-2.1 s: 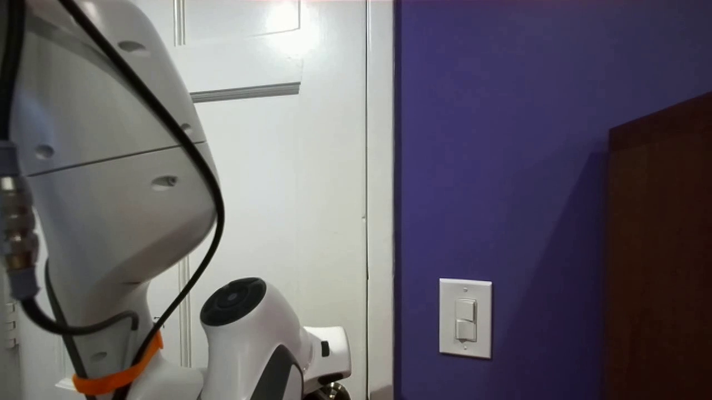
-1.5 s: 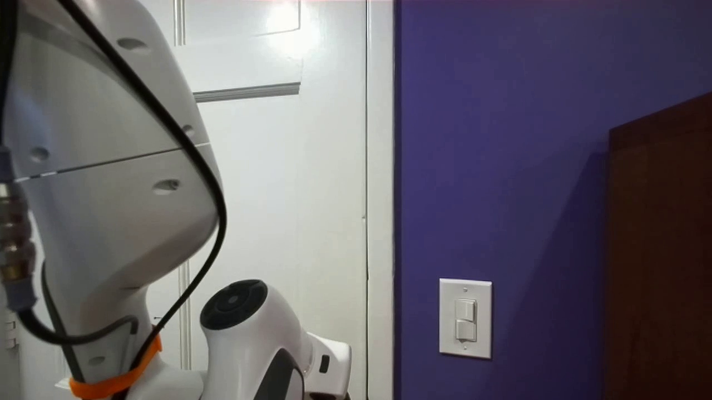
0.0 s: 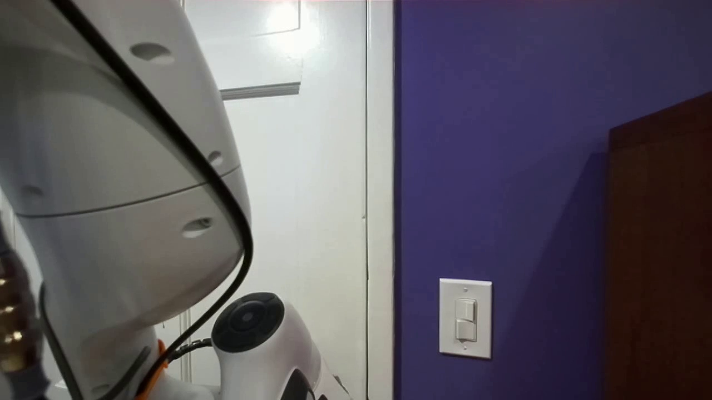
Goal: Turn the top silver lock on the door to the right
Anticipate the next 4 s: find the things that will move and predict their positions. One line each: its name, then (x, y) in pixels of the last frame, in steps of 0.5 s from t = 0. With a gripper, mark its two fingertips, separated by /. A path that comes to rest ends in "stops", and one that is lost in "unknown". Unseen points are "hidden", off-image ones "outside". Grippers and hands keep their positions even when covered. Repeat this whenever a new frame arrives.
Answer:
gripper: outside outside outside outside/(320, 395) outside outside outside/(318, 393) outside outside/(306, 385)

